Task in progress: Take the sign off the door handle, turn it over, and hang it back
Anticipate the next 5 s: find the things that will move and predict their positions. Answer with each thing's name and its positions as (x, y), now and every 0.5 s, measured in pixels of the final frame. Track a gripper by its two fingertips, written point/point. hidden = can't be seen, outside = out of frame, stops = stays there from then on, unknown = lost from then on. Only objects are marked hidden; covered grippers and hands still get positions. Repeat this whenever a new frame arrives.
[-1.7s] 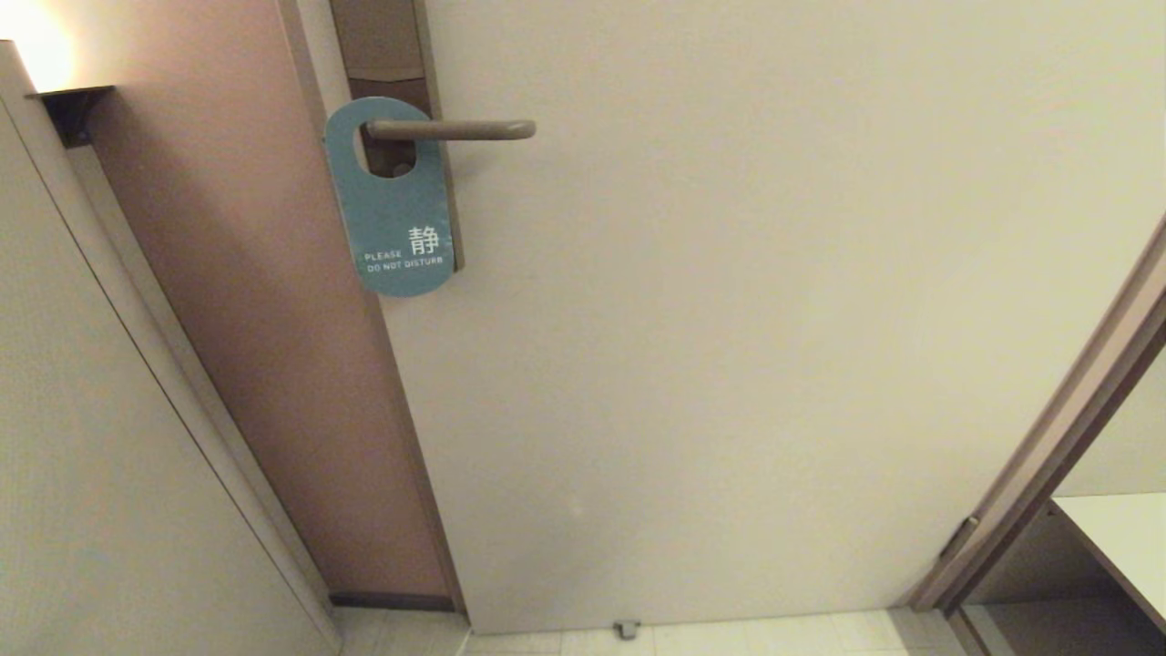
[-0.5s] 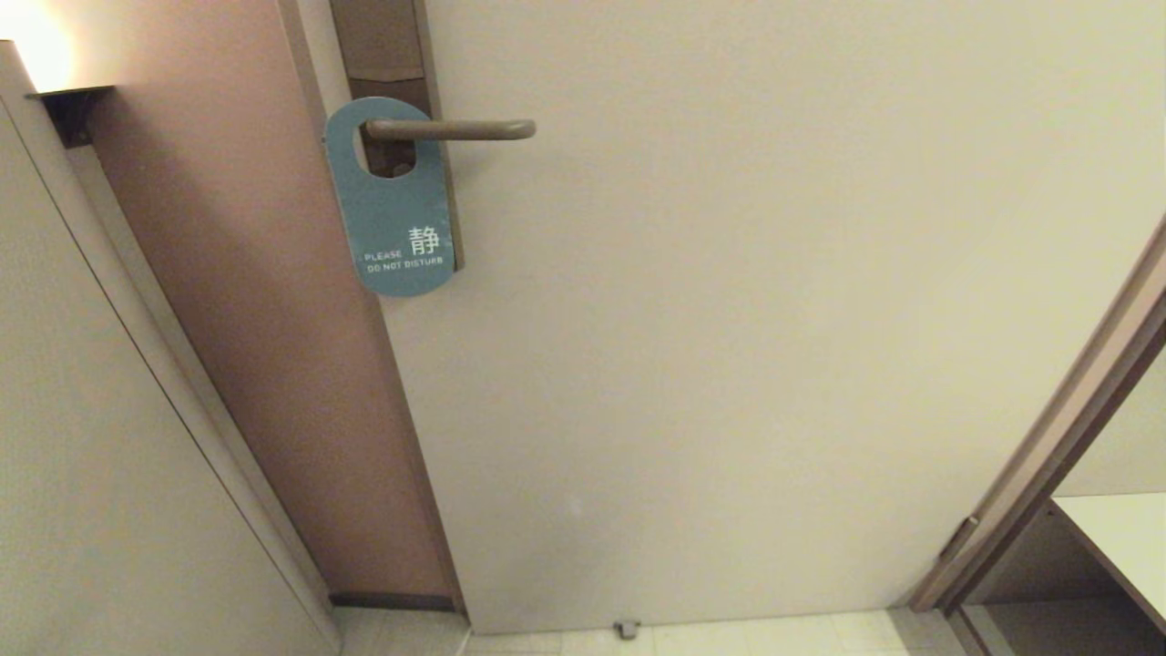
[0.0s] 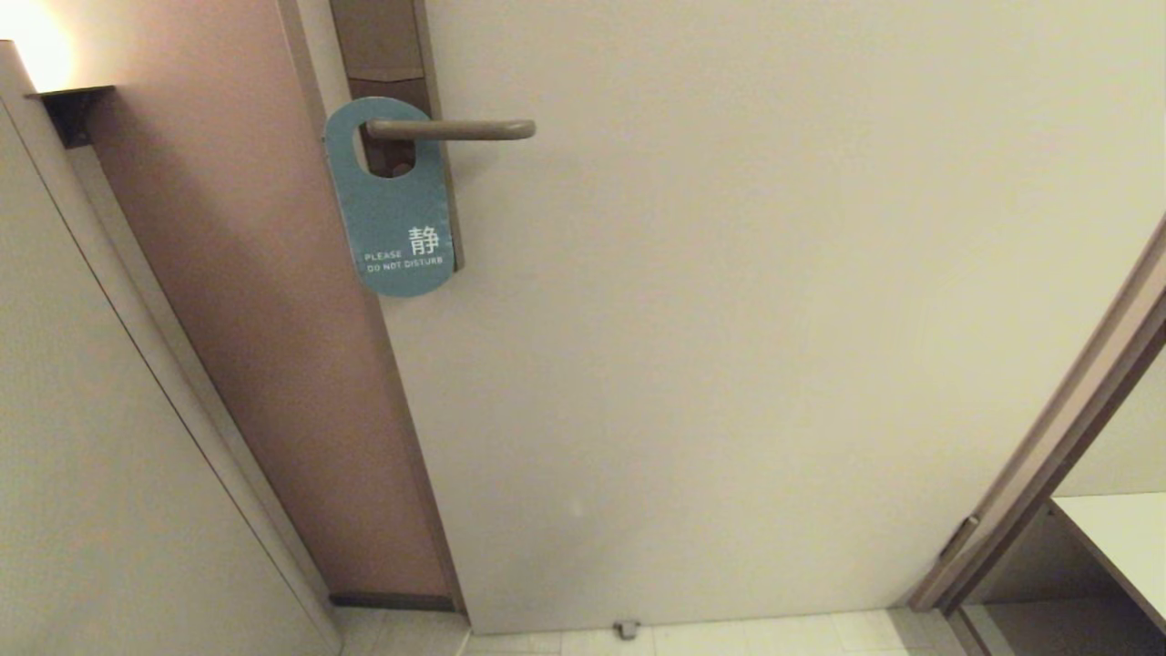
blue do-not-disturb sign: (390, 197) (390, 197) (390, 197) (390, 197) (387, 199) (383, 202) (378, 205) (368, 211) (358, 217) (350, 222) (350, 222)

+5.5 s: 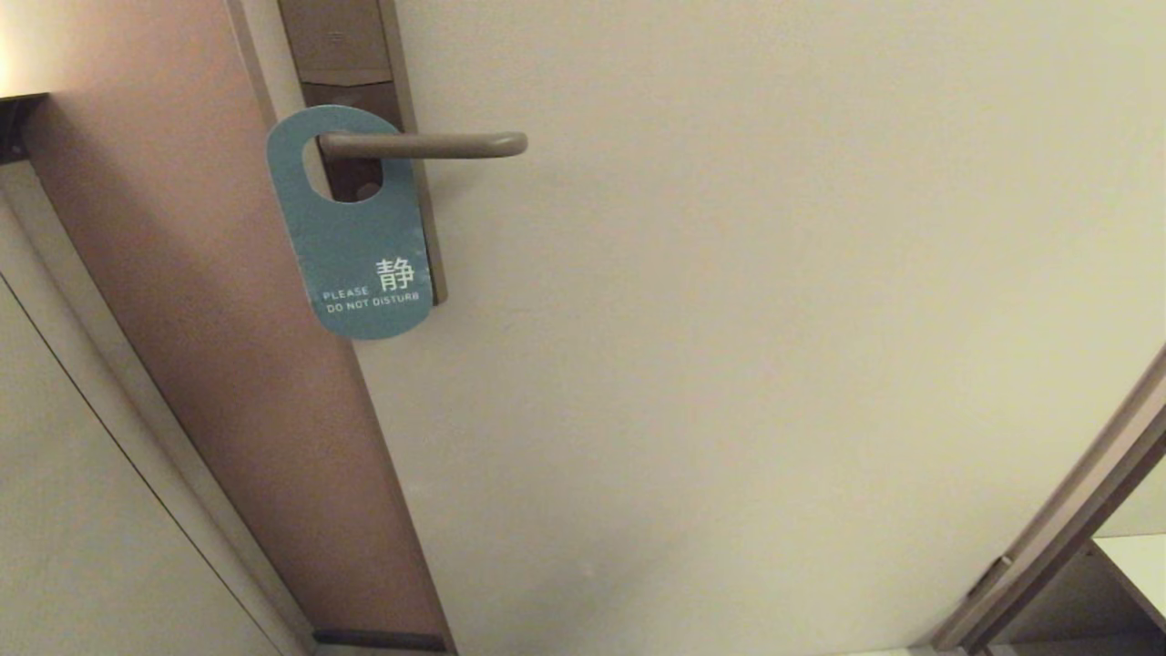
robot's left gripper: outside (111, 322)/(113, 322) (189, 261)/(189, 261) (234, 284)/(237, 287) (254, 287)/(267, 311) (286, 264)/(295, 298) (318, 241)/(324, 282) (337, 234)/(341, 279) (349, 233)/(354, 277) (369, 221)/(373, 261) (375, 222)/(379, 264)

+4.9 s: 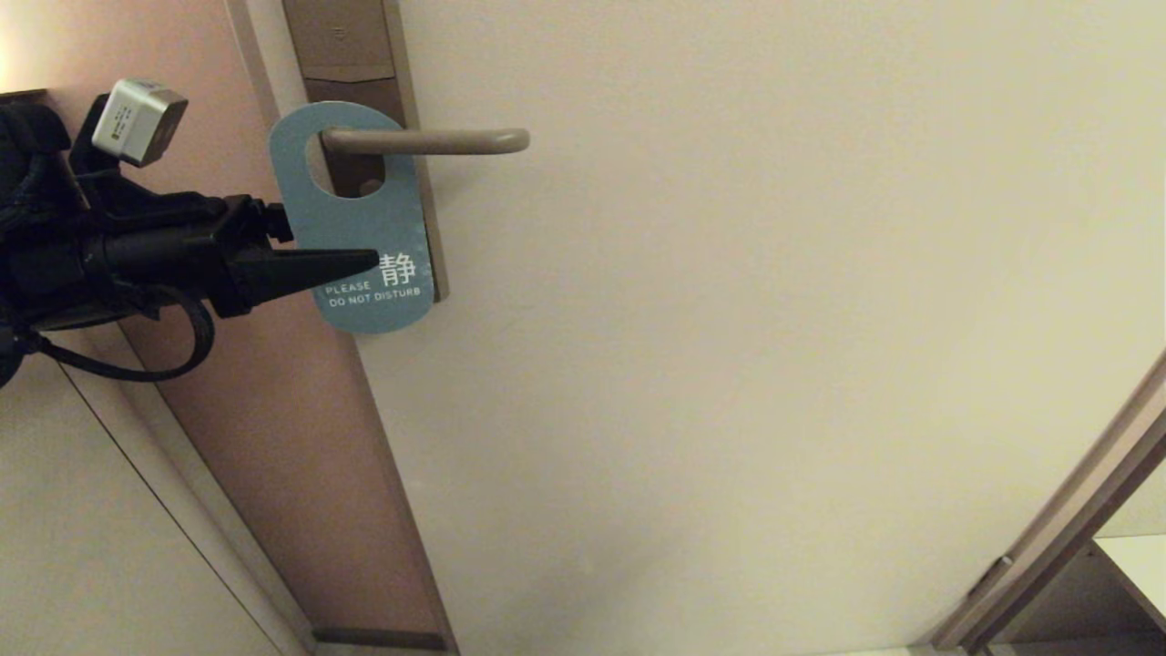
blue do-not-disturb sign: (353, 219) (350, 220) (349, 221) (349, 222) (348, 222) (353, 225) (355, 217) (368, 210) (382, 219) (397, 221) (422, 212)
robot's left gripper: (375, 223)/(379, 264) (370, 232)/(372, 276) (369, 235)/(370, 280) (380, 237)/(381, 283) (379, 242)/(380, 272) (378, 252)/(378, 254) (382, 239)/(383, 241) (395, 220)/(396, 221) (410, 239)/(412, 241) (412, 244)/(415, 245) (437, 222)/(440, 223)

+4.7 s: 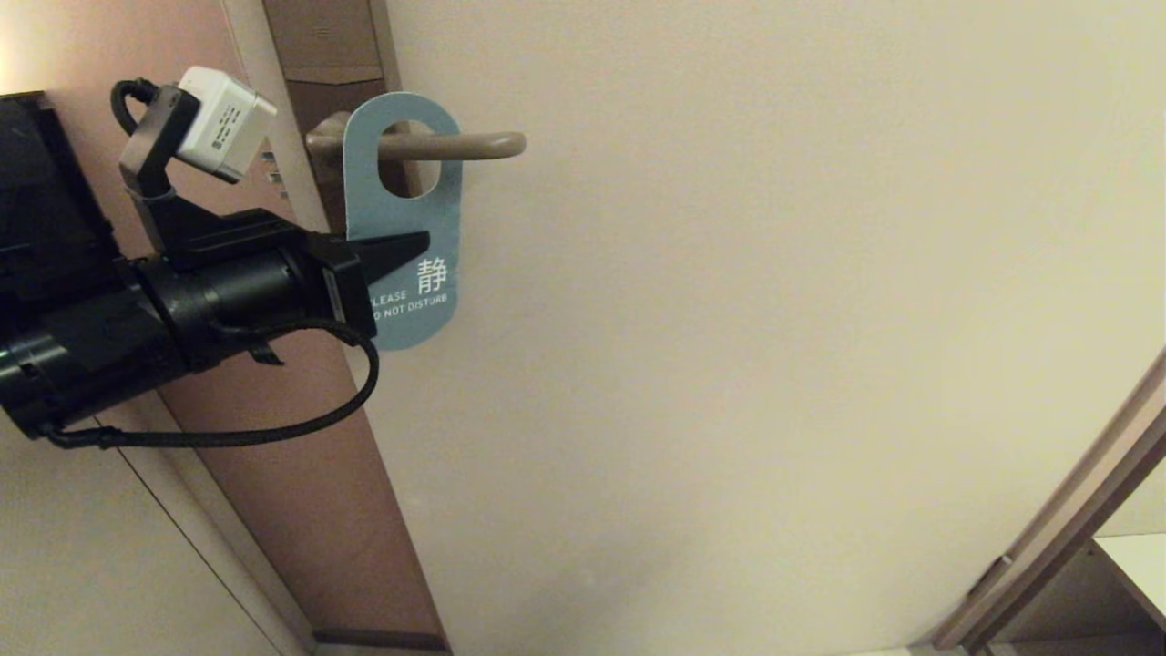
blue do-not-disturb sign: (403, 220) (432, 208) (472, 190) (523, 180) (599, 197) (674, 221) (642, 221) (644, 241) (663, 245) (684, 243) (708, 244)
robot's left gripper: (418, 239)/(421, 240) (441, 222)/(444, 223) (475, 215)/(478, 216) (530, 207)/(533, 208) (606, 235)/(609, 237) (697, 285)/(701, 288) (665, 279)/(667, 281) (658, 297)/(660, 299) (685, 316)/(687, 318) (698, 293)/(699, 294) (733, 308)/(734, 310)
robot's right gripper: outside outside outside outside outside outside outside outside outside outside (1094, 443)/(1093, 440)

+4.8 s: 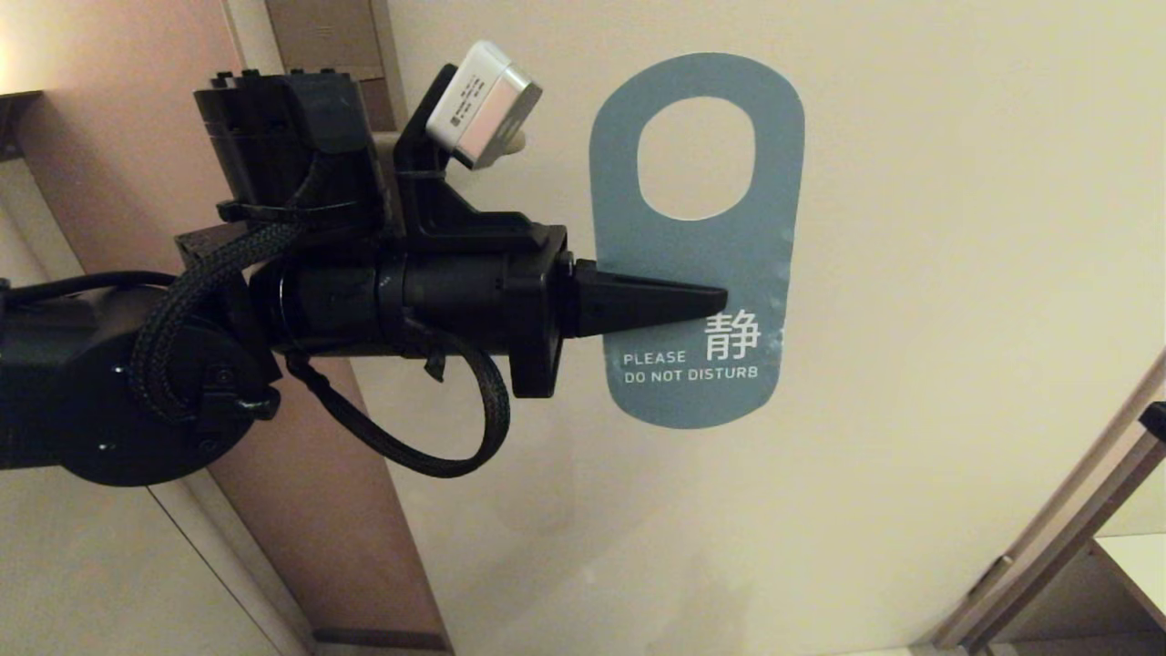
blue do-not-disturb sign: (696, 242) (727, 246) (758, 250) (765, 256) (798, 268) (817, 290) (829, 300) (834, 298) (835, 294) (833, 301) (831, 309)
robot's left gripper: (715, 300)/(717, 302) (765, 301)/(767, 303) (770, 311)/(772, 313) (770, 314)/(772, 316) (804, 334)/(807, 336) (822, 358)/(825, 361) (836, 365)/(838, 368) (834, 370)/(837, 373) (840, 358)/(842, 361) (837, 365)/(840, 368) (836, 371)/(838, 374)
robot's right gripper: (1159, 405)/(1160, 404) (1025, 481)/(1023, 478) (966, 472)/(961, 464) (956, 541)/(911, 446) (905, 573)/(842, 432) (862, 535)/(814, 404) (837, 492)/(801, 374) (816, 478)/(783, 363) (811, 488)/(778, 371) stops

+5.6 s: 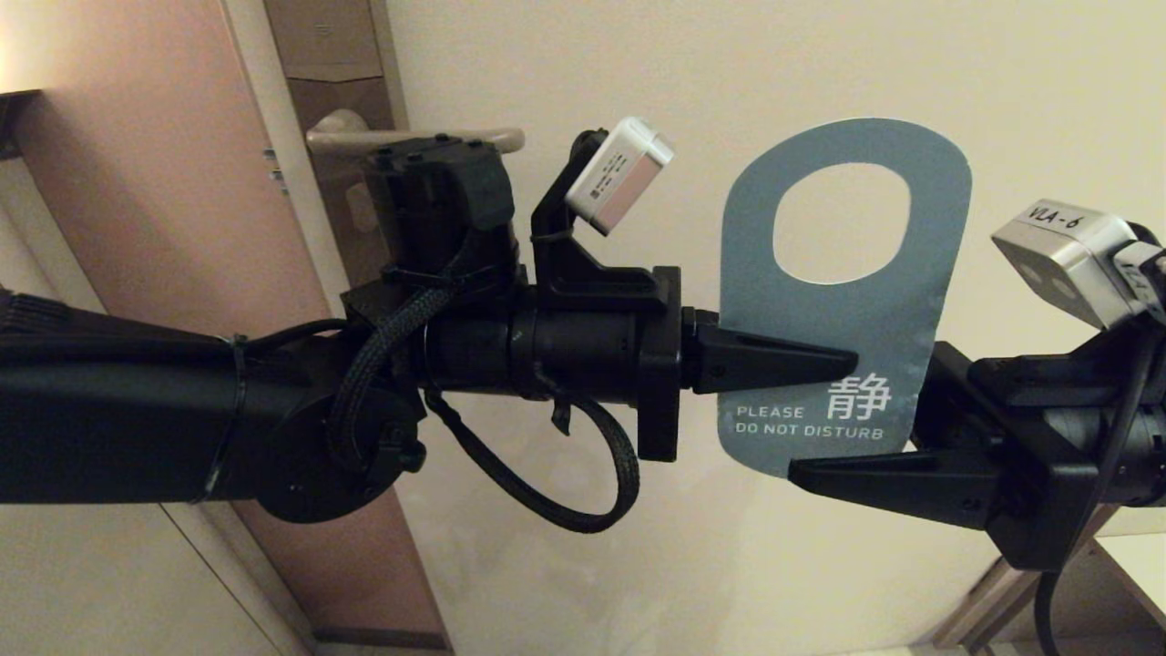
blue do-not-disturb sign: (836, 301) (835, 308) (833, 316) (839, 324) (849, 333) (857, 331) (865, 328) (873, 321) (879, 306) (885, 291) (893, 293)
robot's left gripper: (842, 360)/(844, 363) (844, 368)/(847, 371) (834, 357)/(857, 390) (815, 337)/(874, 419) (760, 338)/(820, 446) (719, 368)/(763, 490) (705, 405)/(706, 408) (547, 426)/(548, 428) (296, 470)/(297, 471) (130, 573)/(133, 573) outside
robot's right gripper: (788, 461)/(769, 394) (778, 426)/(777, 423) (777, 430)/(776, 427) (779, 433)/(778, 430) (794, 443)/(793, 440) (807, 437)/(806, 434) (814, 445)/(813, 442) (807, 397)/(808, 394) (811, 361)/(812, 358) (822, 369)/(824, 366) (830, 374)/(831, 372)

